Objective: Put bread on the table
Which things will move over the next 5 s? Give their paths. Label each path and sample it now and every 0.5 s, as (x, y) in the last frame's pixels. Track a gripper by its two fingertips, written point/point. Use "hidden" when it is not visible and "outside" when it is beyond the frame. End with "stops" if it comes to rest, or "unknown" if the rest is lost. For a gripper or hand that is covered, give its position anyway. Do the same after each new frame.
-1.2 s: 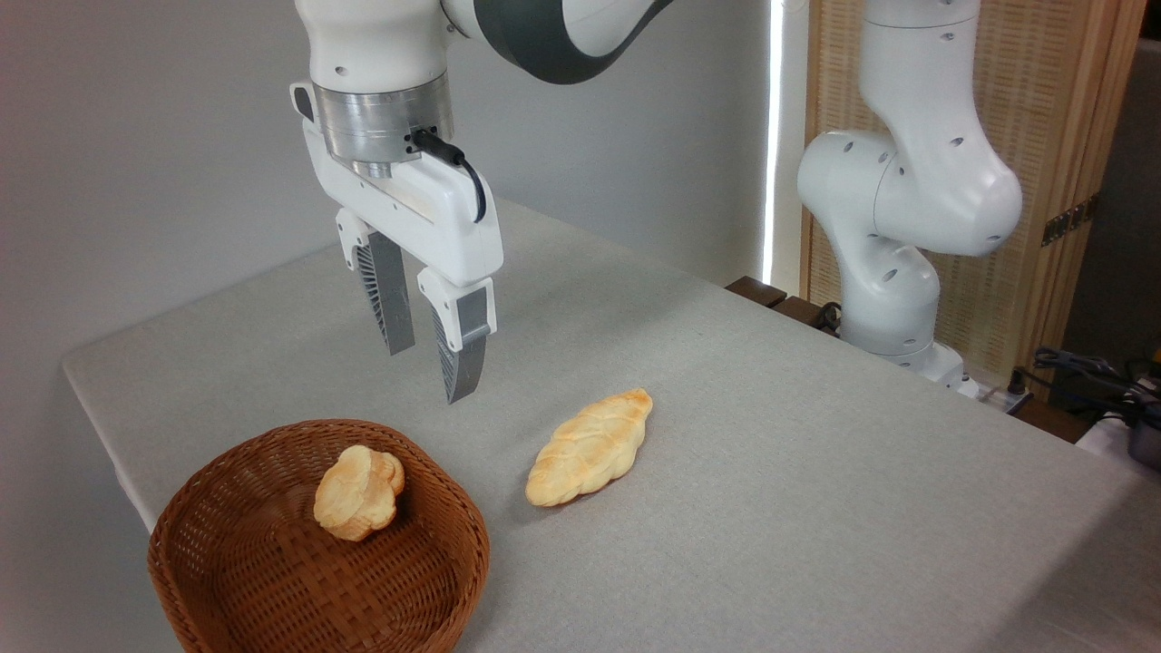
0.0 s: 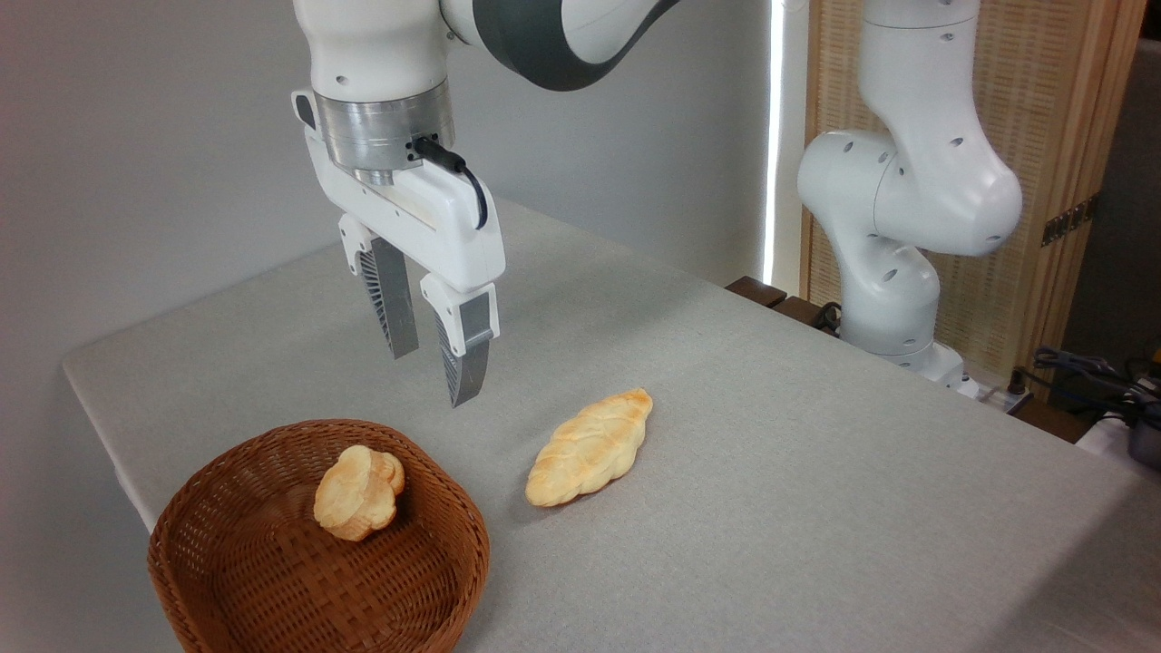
round golden bread roll: (359, 492) (359, 492) (359, 492) (359, 492) (359, 492) (359, 492) (358, 492) (352, 491) (356, 488) (357, 487) (338, 481)
robot gripper: (406, 354)/(464, 403) (406, 354)/(464, 403) (406, 354)/(464, 403) (406, 354)/(464, 403) (376, 381)/(433, 433) (345, 417)/(397, 471) (337, 455)/(379, 510) (330, 470)/(365, 525) (336, 474)/(368, 530) (339, 482)/(363, 525) (321, 478)/(347, 514)

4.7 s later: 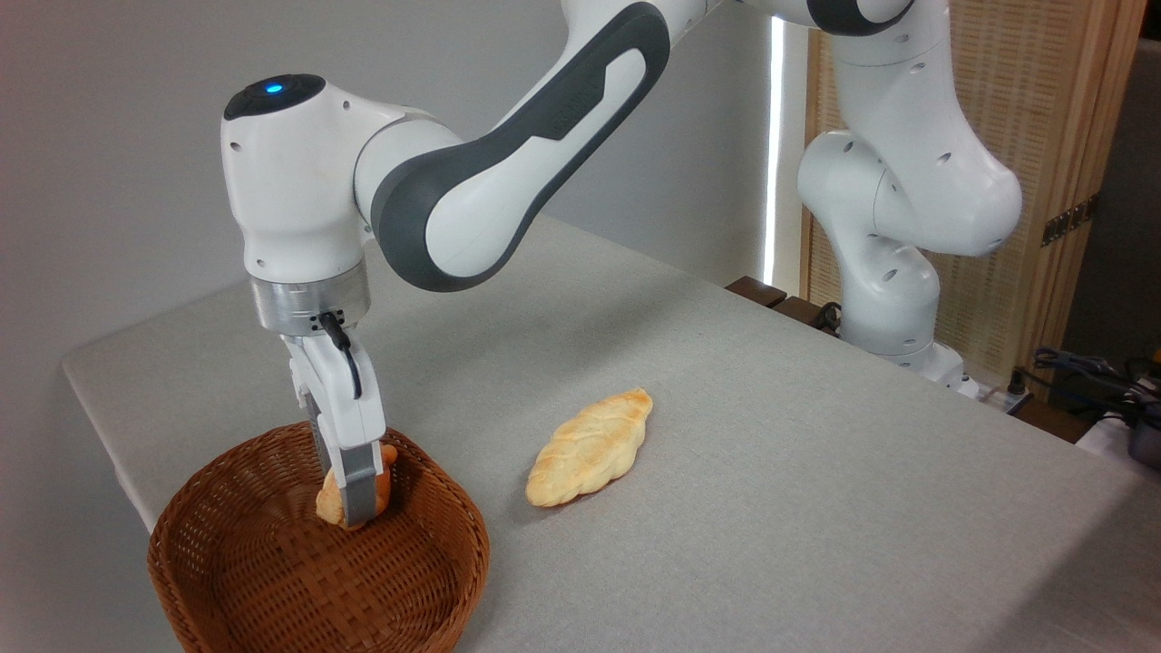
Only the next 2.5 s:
round golden bread roll: (357, 486) (325, 477) (388, 434) (442, 423) (496, 412) (539, 403)
robot gripper: (339, 486)/(361, 522) (308, 473)/(337, 508) (374, 432)/(410, 463) (406, 417)/(445, 451) (438, 403)/(480, 439) (464, 392)/(508, 430)

